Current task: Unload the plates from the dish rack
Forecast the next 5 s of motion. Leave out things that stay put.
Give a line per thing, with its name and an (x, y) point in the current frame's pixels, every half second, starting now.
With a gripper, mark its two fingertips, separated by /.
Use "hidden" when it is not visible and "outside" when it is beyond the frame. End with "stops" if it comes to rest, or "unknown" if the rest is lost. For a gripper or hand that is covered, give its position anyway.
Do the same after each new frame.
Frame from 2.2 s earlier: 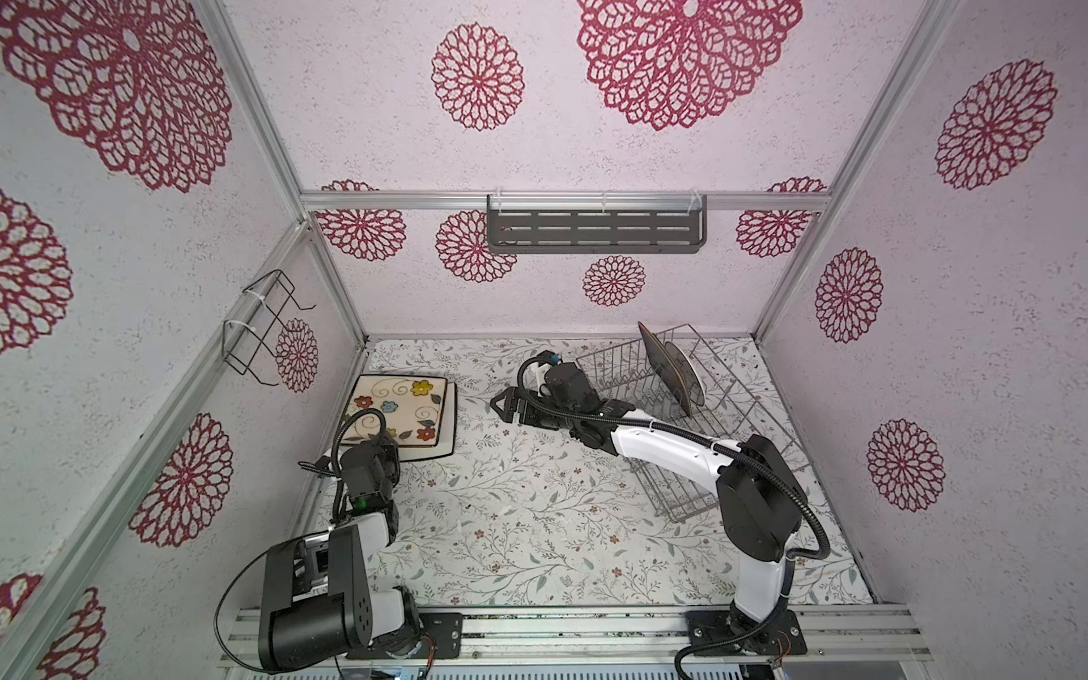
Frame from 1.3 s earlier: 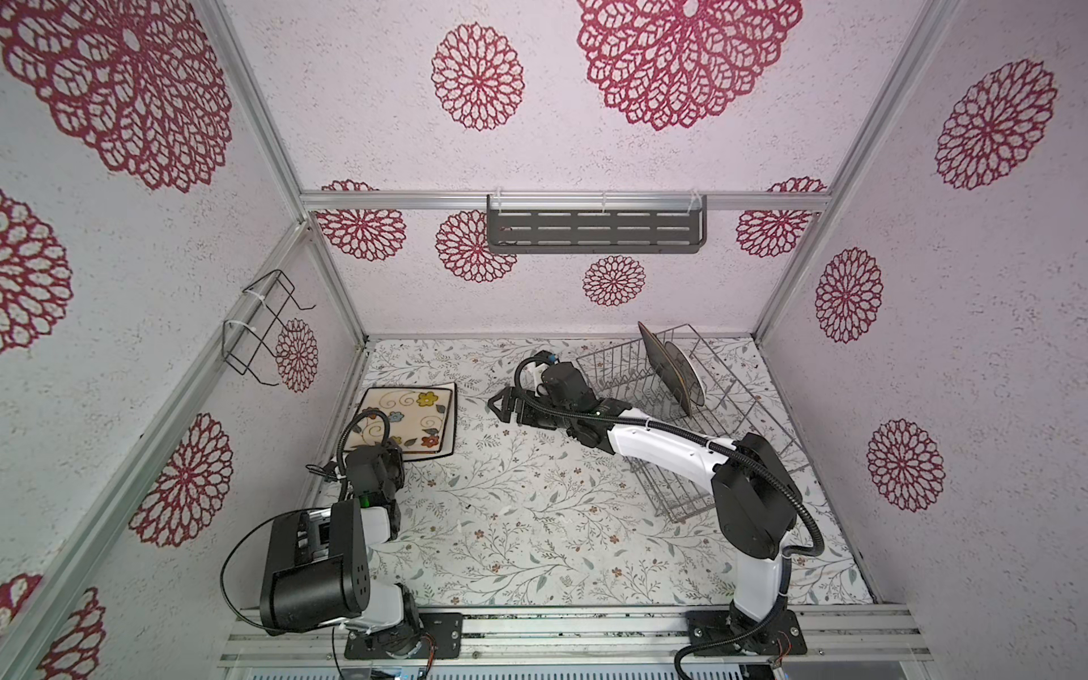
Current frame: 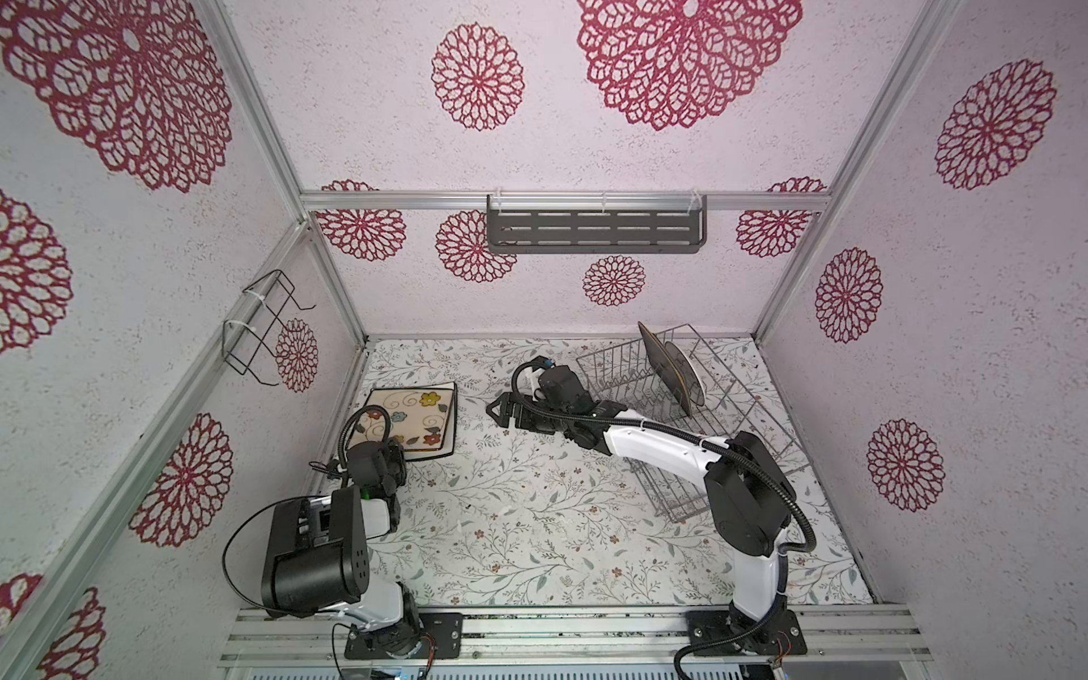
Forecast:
robot's left gripper: (394, 444)/(394, 439) (395, 449)/(392, 434) (401, 451)/(397, 429) (404, 454)/(401, 427) (408, 449)/(405, 421) (411, 450)/(407, 422) (408, 454)/(404, 425) (411, 455)/(409, 425) (407, 457)/(406, 416) (407, 449)/(410, 408) (438, 400)/(465, 369)
robot's right gripper: (488, 409)/(521, 415) (488, 410)/(521, 416) (495, 421)/(528, 427) (494, 418)/(526, 425) (492, 420)/(525, 426) (492, 420)/(525, 426) (492, 420)/(525, 426) (495, 420)/(528, 426) (496, 420)/(529, 427) (506, 426)/(540, 431) (513, 427)/(548, 431)

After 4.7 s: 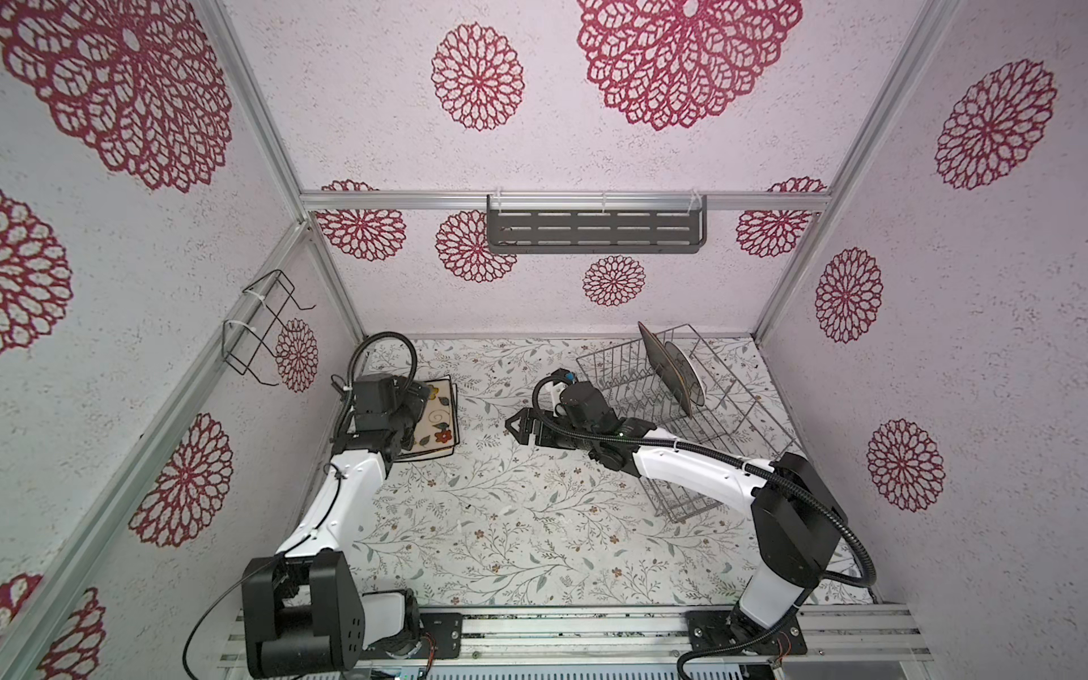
robot's left gripper: (411, 424)/(424, 385) (459, 406)/(491, 381) (470, 428)/(505, 410) (467, 434)/(503, 419) (461, 439)/(499, 427) (455, 444)/(494, 434) (460, 415)/(501, 402) (456, 410)/(498, 395) (432, 426)/(471, 405) (414, 461)/(447, 431) (428, 468)/(458, 438)
robot's right gripper: (508, 423)/(542, 428) (525, 432)/(560, 437) (538, 433)/(573, 438) (542, 434)/(578, 439) (543, 436)/(579, 441) (542, 434)/(579, 439) (549, 426)/(586, 430) (579, 408)/(622, 406) (637, 391)/(685, 386) stops

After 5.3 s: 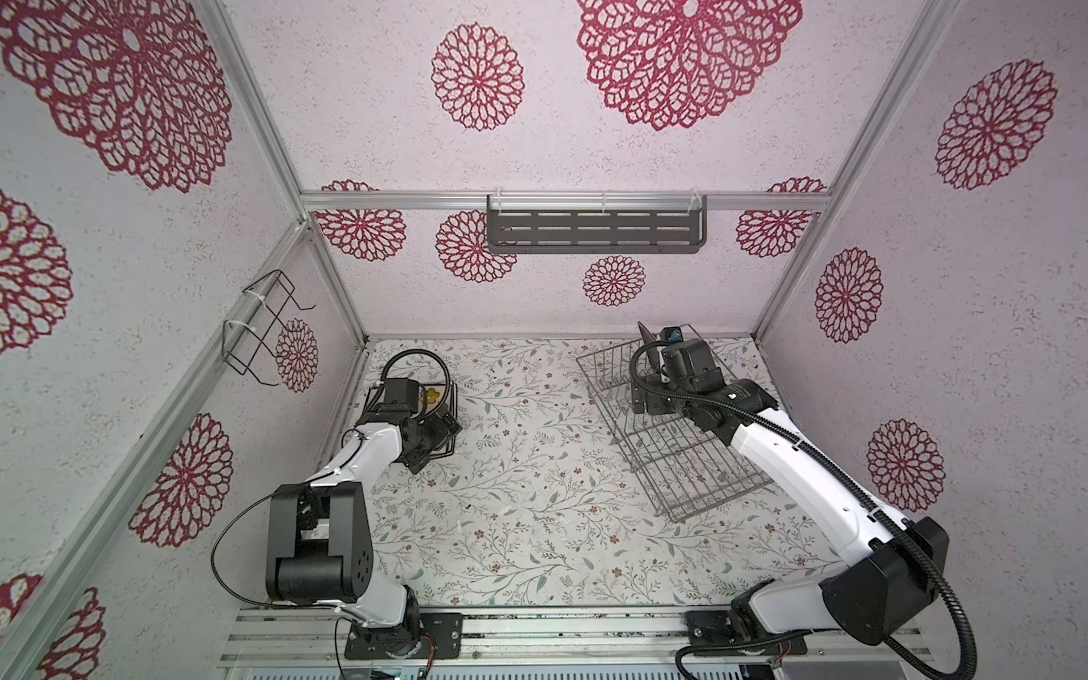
robot's left gripper: (431, 458)/(461, 429) (434, 455)/(465, 428) (431, 456)/(463, 429) (437, 452)/(469, 426) (443, 429)/(480, 410) (448, 431)/(486, 413) (449, 432)/(487, 413) (462, 432)/(501, 416) stops
robot's right gripper: (634, 390)/(681, 386) (637, 391)/(684, 387) (638, 390)/(685, 387) (641, 392)/(688, 388) (655, 384)/(698, 377) (668, 383)/(692, 374) (678, 382)/(692, 377) (681, 377)/(687, 374) stops

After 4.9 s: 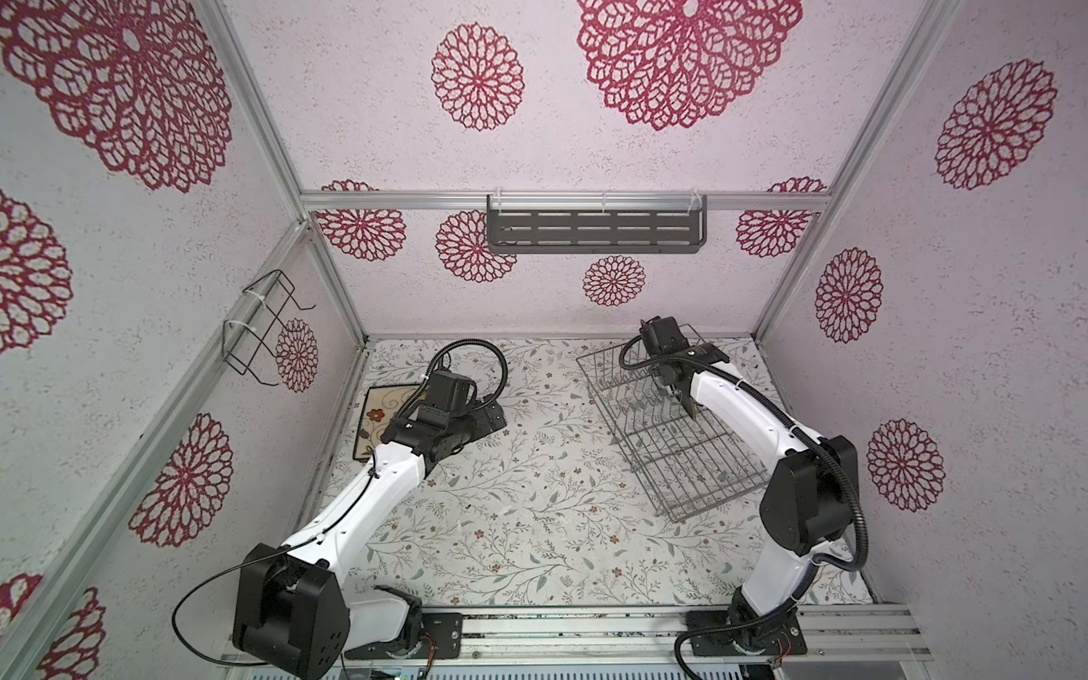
dark square plate: (670, 369) (680, 373) (691, 376) (679, 380) (644, 385) (609, 390) (591, 388) (592, 379) (593, 369) stops
robot's left gripper: (464, 430)/(502, 411) (461, 424)/(498, 404) (462, 421)/(498, 398) (474, 417)/(507, 393) (479, 405)/(511, 381) (469, 407)/(496, 379) (480, 408)/(498, 378) (515, 402)/(526, 372) (551, 404)/(560, 379) (557, 400)/(564, 383) (565, 383)/(566, 377)
robot's right gripper: (683, 370)/(688, 368) (686, 364)/(691, 361) (703, 358)/(709, 356) (702, 361)/(708, 360) (663, 362)/(669, 362) (630, 376)/(633, 378) stops

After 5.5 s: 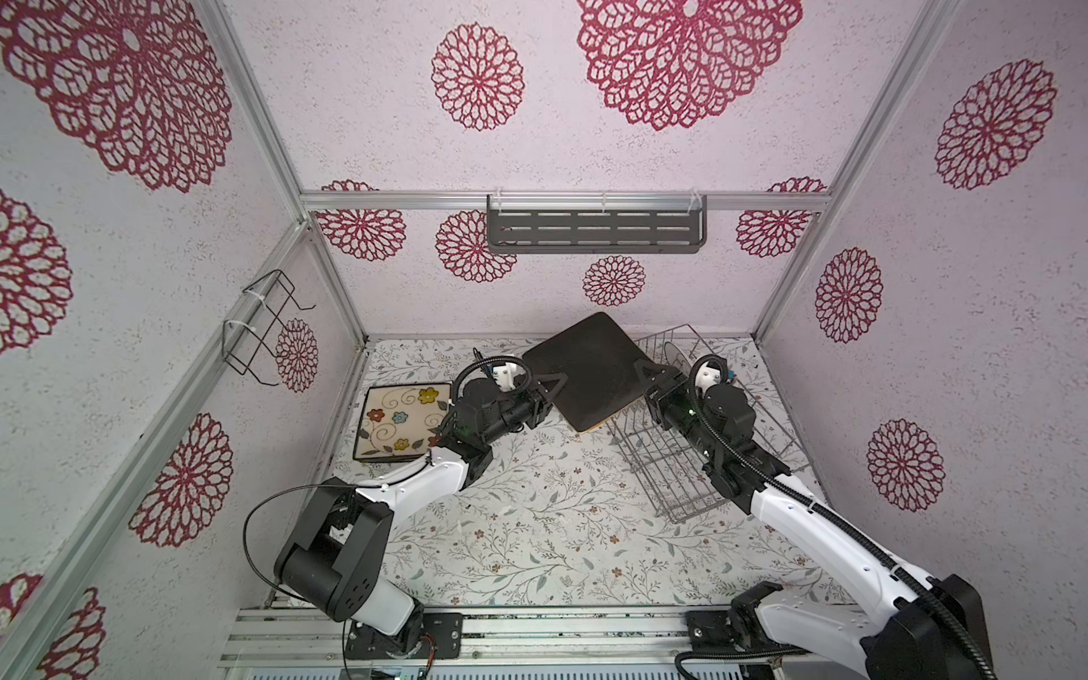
dark square plate: (590, 371) (507, 369) (430, 405) (414, 411) (398, 417) stops
robot's left gripper: (563, 380)/(564, 376) (485, 383)/(486, 378) (415, 421)/(416, 416) (384, 441)/(384, 435) (375, 440)/(375, 434) (380, 440)/(380, 434) (384, 442)/(384, 436) (384, 443)/(384, 437) (385, 444)/(385, 438) (385, 440)/(384, 432) (387, 441)/(386, 423)
robot's right gripper: (636, 363)/(641, 380) (646, 347)/(647, 368) (602, 365)/(609, 385) (538, 379)/(559, 397) (508, 394)/(534, 409) (501, 407)/(527, 422) stops

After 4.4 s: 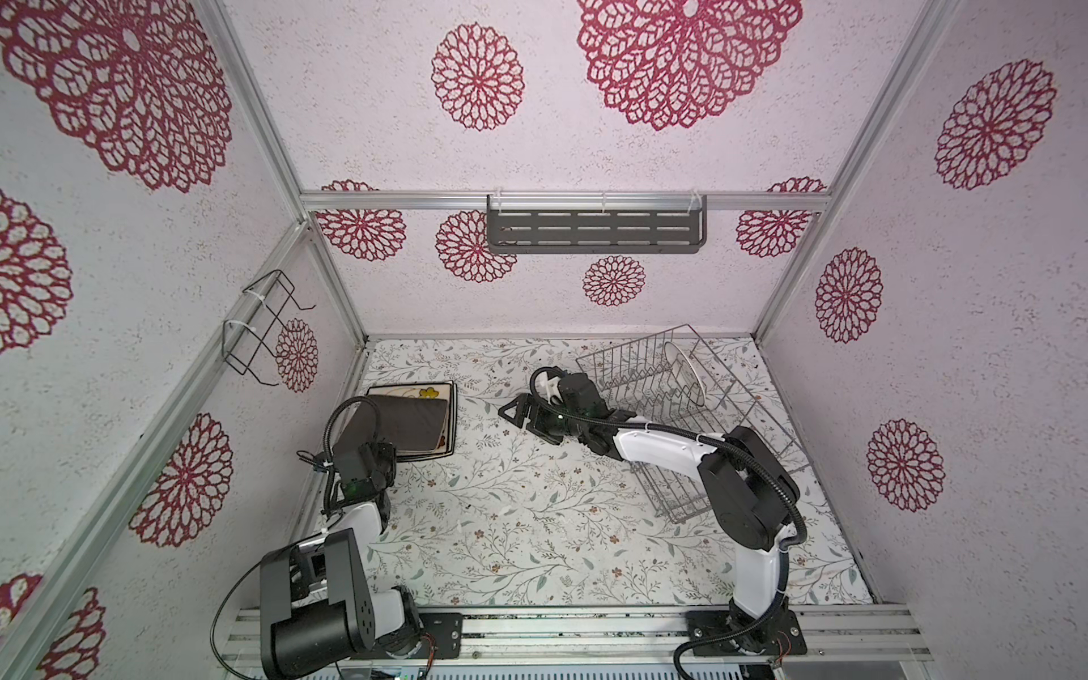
robot's left gripper: (385, 443)/(385, 437) (386, 440)/(386, 425) (390, 445)/(390, 420) (396, 451)/(398, 421) (398, 447)/(402, 414) (398, 456)/(405, 417) (398, 454)/(407, 415) (404, 439)/(417, 400) (456, 425)/(478, 392) (499, 408)/(532, 386) (522, 397)/(560, 403)
robot's right gripper: (500, 412)/(526, 426) (501, 414)/(528, 428) (500, 415)/(527, 429) (501, 414)/(528, 428) (502, 413)/(530, 426) (502, 409)/(530, 422) (505, 411)/(535, 423) (518, 402)/(553, 408) (604, 379)/(649, 375) (670, 377)/(709, 368) (688, 378)/(718, 369)

